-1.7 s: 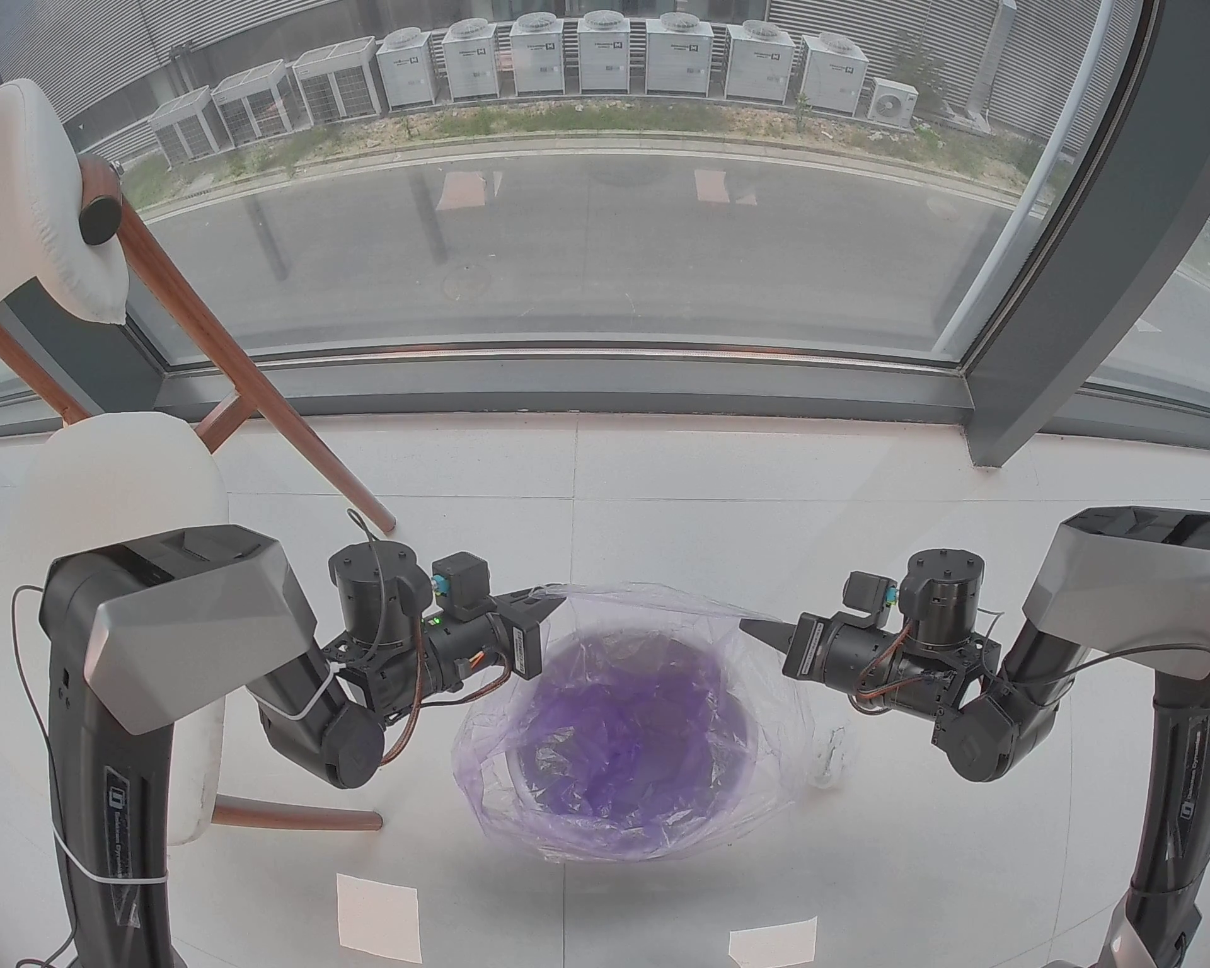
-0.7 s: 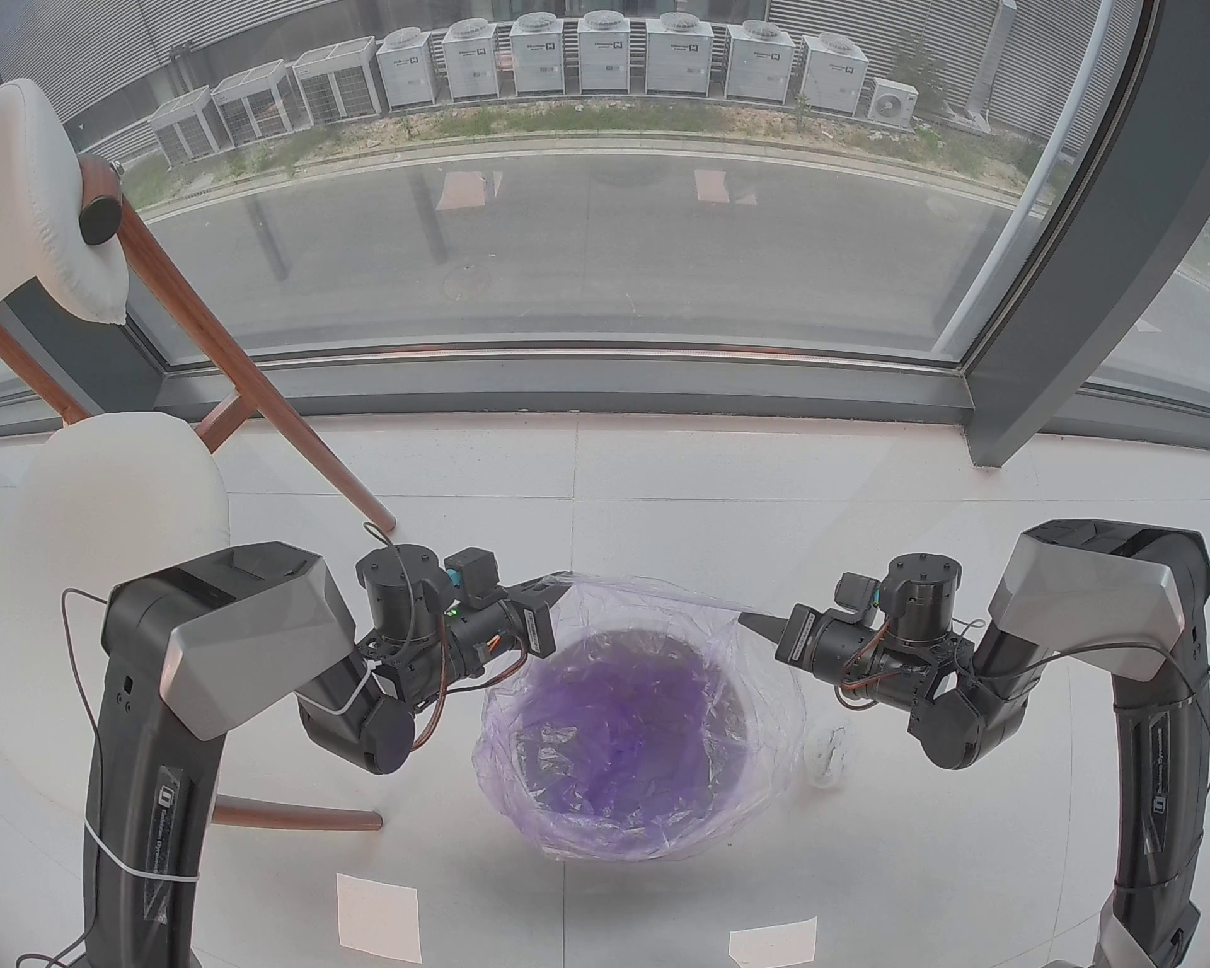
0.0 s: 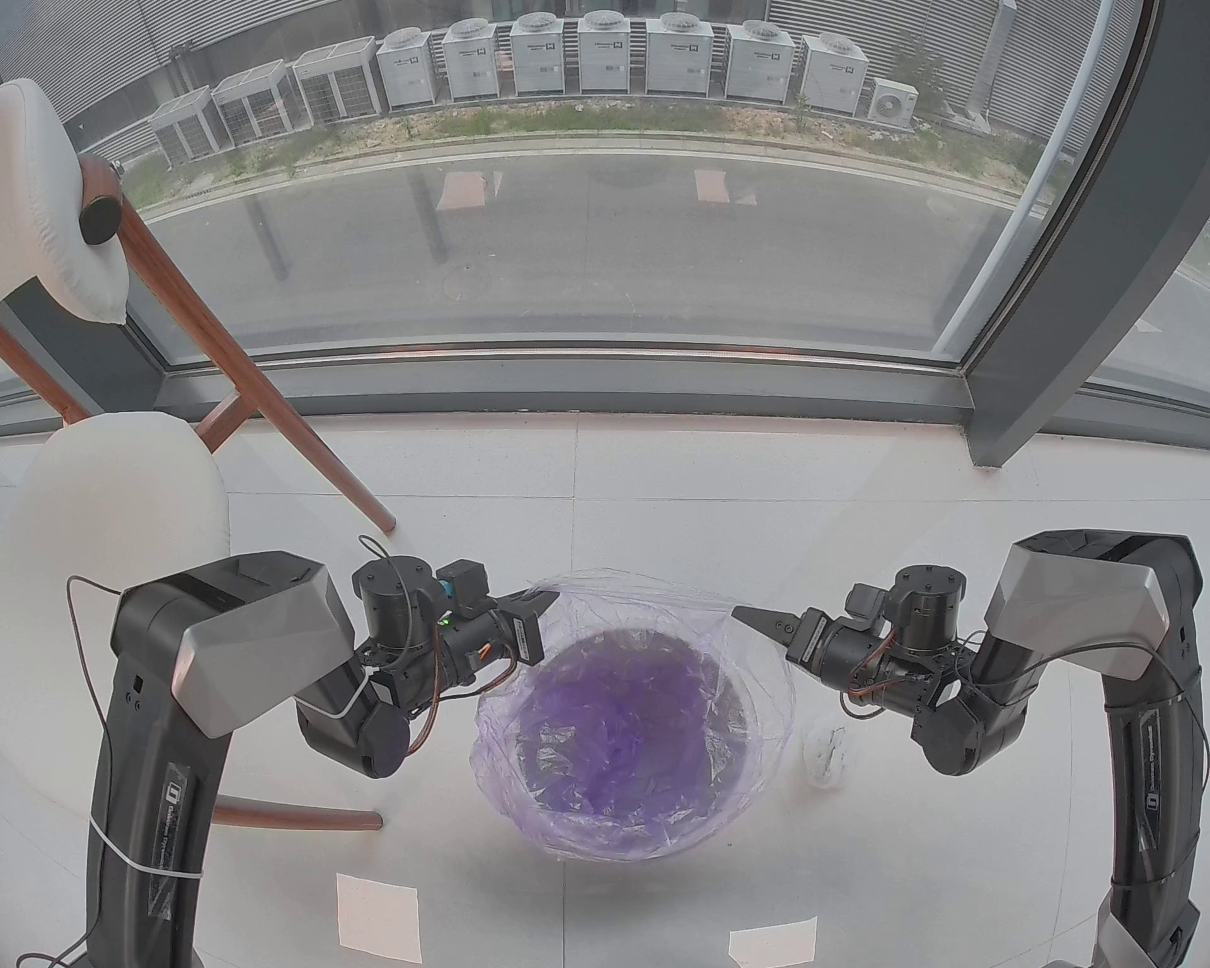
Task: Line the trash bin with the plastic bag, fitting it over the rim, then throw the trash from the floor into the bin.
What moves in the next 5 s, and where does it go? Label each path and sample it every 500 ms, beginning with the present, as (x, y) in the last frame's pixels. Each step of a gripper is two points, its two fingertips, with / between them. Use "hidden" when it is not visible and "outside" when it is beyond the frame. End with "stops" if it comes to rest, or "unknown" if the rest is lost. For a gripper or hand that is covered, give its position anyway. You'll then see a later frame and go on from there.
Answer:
robot's left gripper: (552, 587)/(555, 588) (537, 590)/(571, 599) (497, 570)/(567, 588) (460, 591)/(527, 587) (452, 591)/(481, 514) (434, 662)/(516, 676) (436, 710)/(517, 739) (476, 707)/(485, 709) (457, 707)/(461, 707) (478, 721)/(482, 721) (478, 726)/(483, 727)
robot's right gripper: (737, 618)/(773, 643) (759, 636)/(794, 661) (774, 633)/(807, 659) (780, 633)/(813, 658) (783, 629)/(817, 654) (786, 630)/(821, 655) (786, 644)/(824, 662) (787, 647)/(826, 664) (787, 652)/(826, 668) (788, 662)/(828, 676) (789, 662)/(830, 675)

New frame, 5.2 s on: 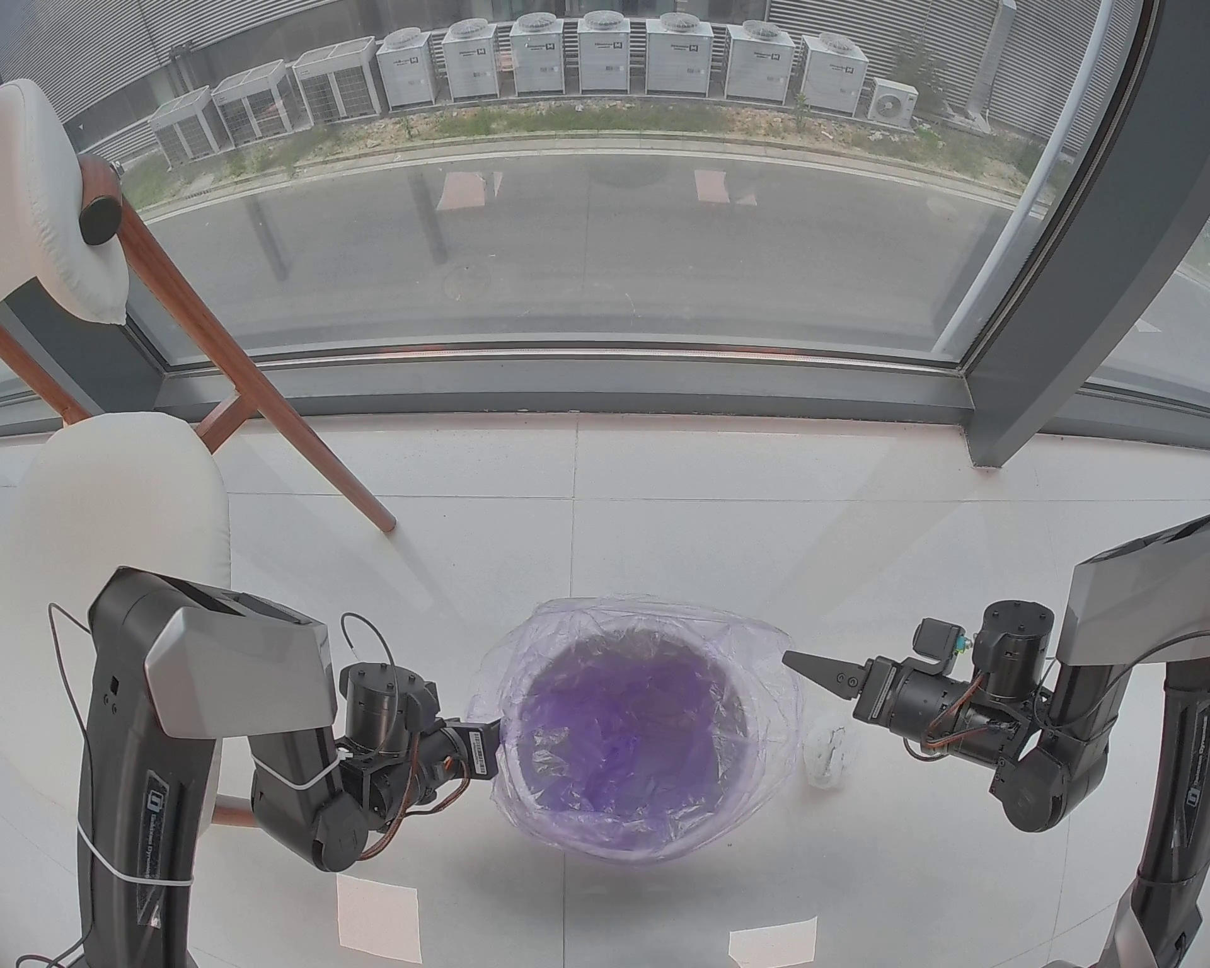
purple plastic bag: (635, 732) (627, 725) (625, 711) (624, 694) (624, 637) stops
crumpled white trash: (826, 758) (826, 758) (825, 747) (824, 734) (821, 692) stops
robot's left gripper: (456, 721)/(504, 722) (409, 729)/(494, 736) (417, 750)/(506, 762) (431, 751)/(518, 762) (472, 735)/(556, 737) (508, 751)/(585, 734) (494, 744)/(568, 722) (481, 740)/(554, 717) (470, 764)/(546, 748) (472, 759)/(546, 741) (466, 746)/(537, 725)
robot's right gripper: (790, 664)/(832, 678) (790, 666)/(832, 679) (791, 674)/(834, 687) (790, 674)/(834, 687) (789, 667)/(831, 683) (781, 656)/(822, 678) (766, 648)/(803, 671) (777, 666)/(780, 667) (780, 688)/(784, 688) (780, 700)/(783, 700) (780, 701)/(783, 701)

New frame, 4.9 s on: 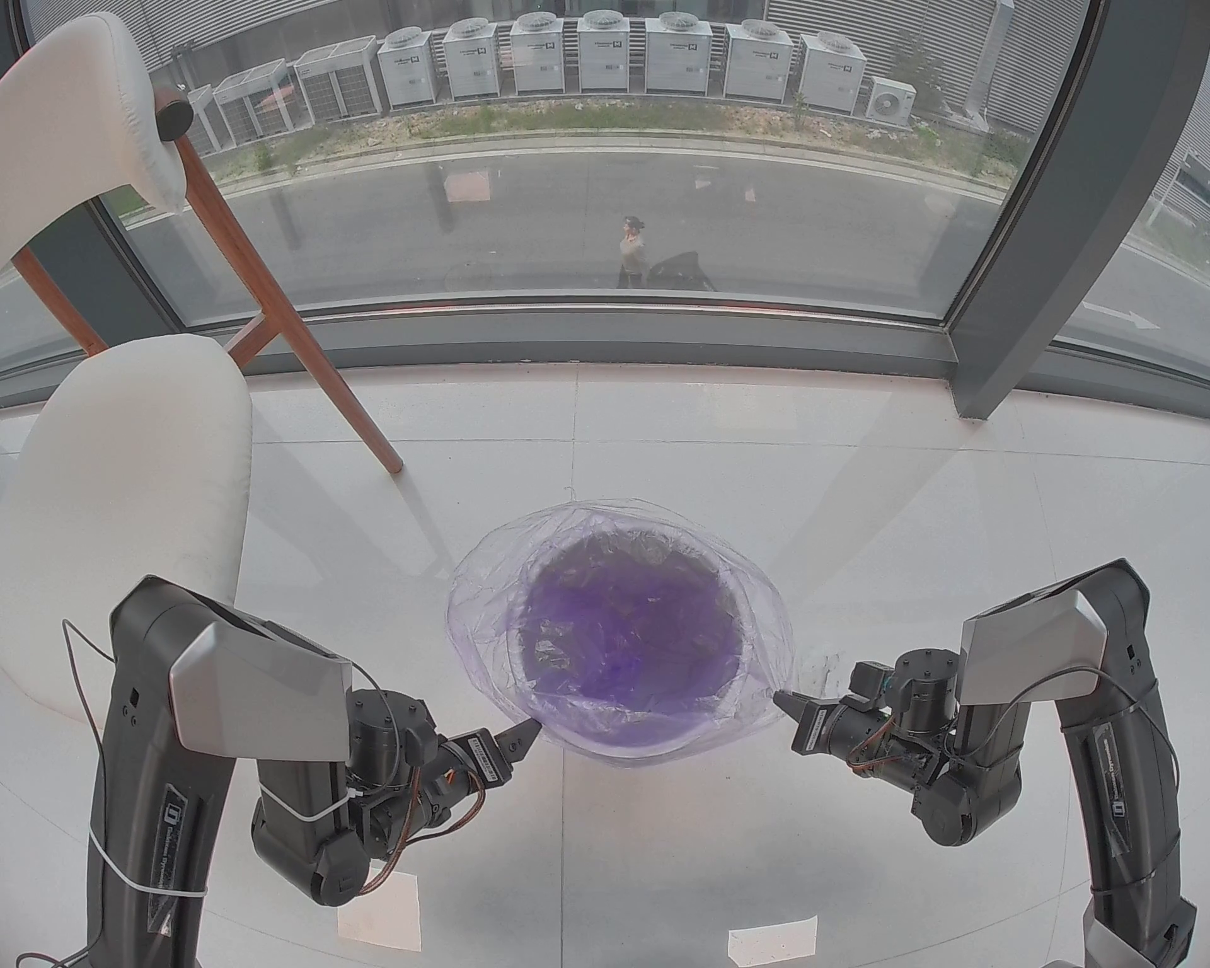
purple plastic bag: (624, 635) (624, 639) (628, 643) (628, 641) (628, 639) (628, 639) (629, 639) (630, 648) (631, 701) (631, 737) (631, 747)
crumpled white trash: (821, 686) (821, 686) (821, 686) (821, 686) (821, 686) (821, 686) (821, 686) (822, 693) (825, 734) (826, 762) (825, 769)
robot's left gripper: (464, 744)/(534, 723) (470, 741)/(539, 720) (468, 760)/(539, 743) (469, 747)/(542, 729) (467, 741)/(542, 728) (441, 775)/(523, 767) (426, 763)/(508, 763) (408, 708)/(496, 733) (421, 661)/(512, 686) (456, 668)/(555, 692) (473, 685)/(576, 706)
robot's right gripper: (780, 701)/(783, 701) (779, 704)/(782, 703) (781, 705)/(785, 705) (786, 703)/(789, 703) (786, 703)/(790, 703) (771, 705)/(805, 705) (769, 695)/(831, 697) (798, 620)/(855, 623) (794, 593)/(850, 597) (759, 623)/(812, 608) (701, 648)/(754, 629)

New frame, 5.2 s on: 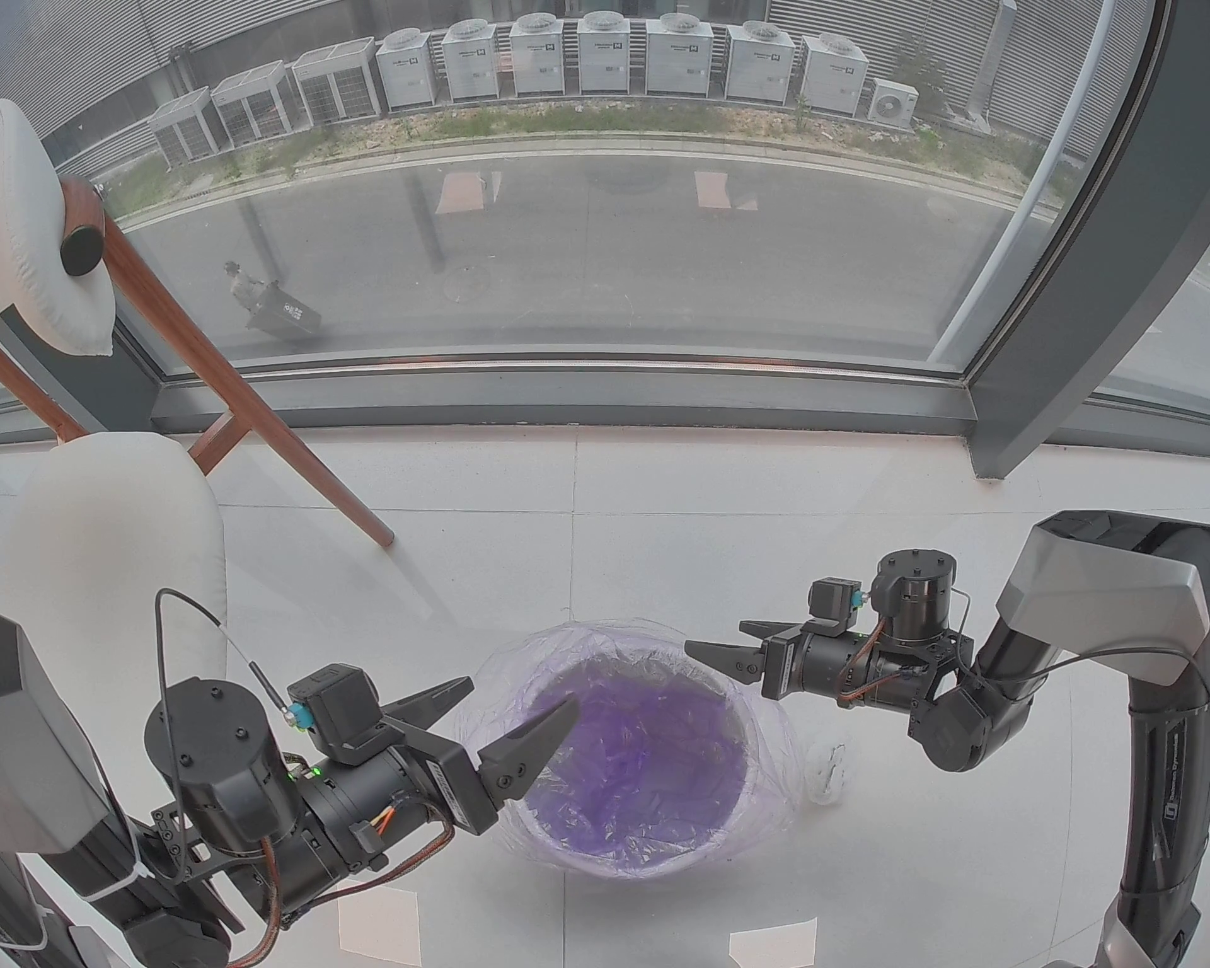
robot's right gripper: (692, 650)/(745, 631) (672, 648)/(725, 630) (669, 652)/(721, 634) (692, 634)/(696, 633) (709, 623)/(712, 622) (686, 626)/(737, 615) (672, 638)/(723, 625) (682, 642)/(712, 634) (698, 634)/(701, 633) (713, 620)/(716, 619) (683, 621)/(732, 611)

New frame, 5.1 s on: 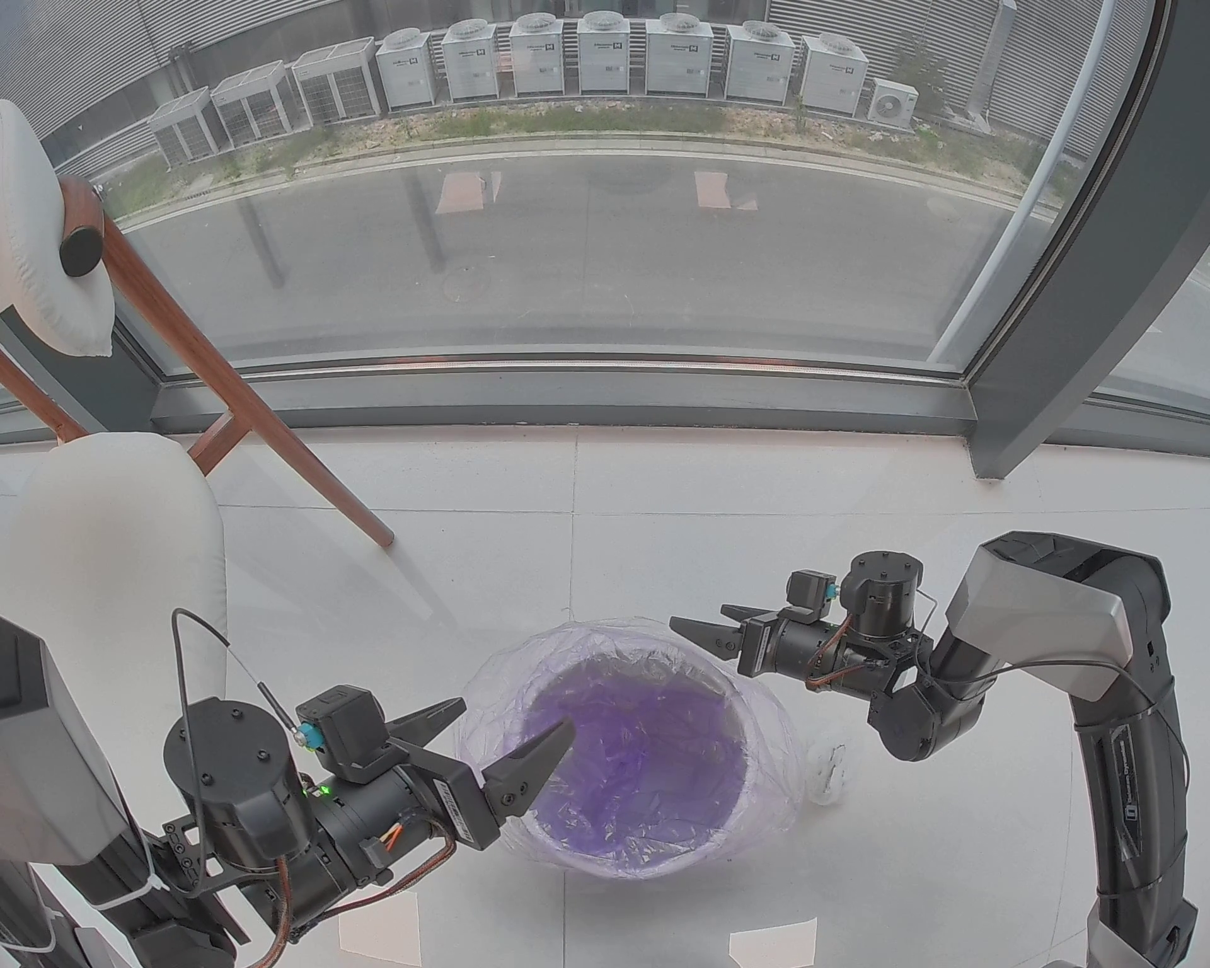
purple plastic bag: (631, 751) (631, 751) (631, 751) (631, 751) (631, 751) (633, 754) (635, 755) (637, 754) (637, 745) (635, 690) (615, 621)
crumpled white trash: (824, 771) (824, 771) (824, 771) (824, 771) (824, 771) (824, 771) (824, 771) (824, 771) (824, 765) (823, 723) (807, 666)
robot's left gripper: (462, 704)/(566, 725) (462, 706)/(567, 728) (462, 707)/(566, 728) (460, 706)/(564, 727) (461, 707)/(565, 728) (460, 706)/(565, 727) (458, 705)/(562, 725) (457, 705)/(562, 725) (437, 685)/(538, 698) (428, 678)/(526, 688) (421, 643)/(520, 645)
robot's right gripper: (675, 627)/(725, 616) (660, 627)/(709, 613) (657, 633)/(703, 619) (674, 634)/(684, 631) (685, 627)/(688, 627) (697, 638)/(700, 637) (717, 629)/(720, 628) (719, 625)/(727, 623) (739, 591)/(799, 586) (812, 648)/(876, 644) (807, 662)/(872, 659)

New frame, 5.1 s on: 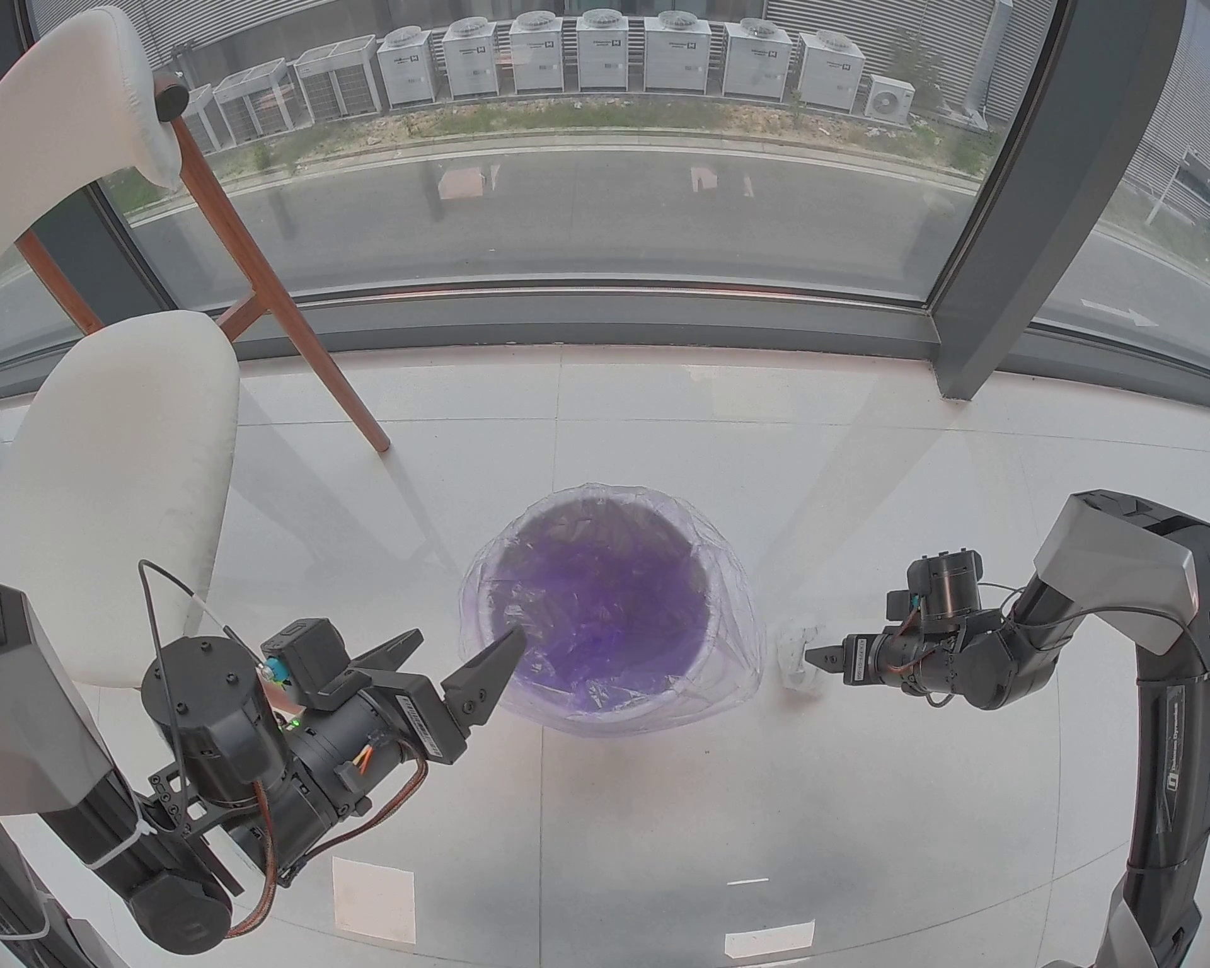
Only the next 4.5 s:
crumpled white trash: (802, 656) (800, 652) (802, 651) (826, 631) (899, 571) (898, 499) (746, 507) (666, 538) (618, 584) (611, 594)
robot's left gripper: (419, 636)/(517, 636) (414, 621)/(511, 618) (404, 615)/(503, 615) (395, 610)/(493, 608) (390, 595)/(489, 591) (380, 584)/(478, 578) (358, 565)/(454, 555) stops
robot's right gripper: (810, 661)/(874, 658) (795, 651)/(860, 646) (781, 646)/(841, 641) (812, 637)/(817, 637) (916, 577)/(922, 577) (925, 501)/(931, 501) (758, 523)/(765, 522) (683, 573)/(690, 570) (642, 612)/(648, 609) (631, 620)/(646, 613)

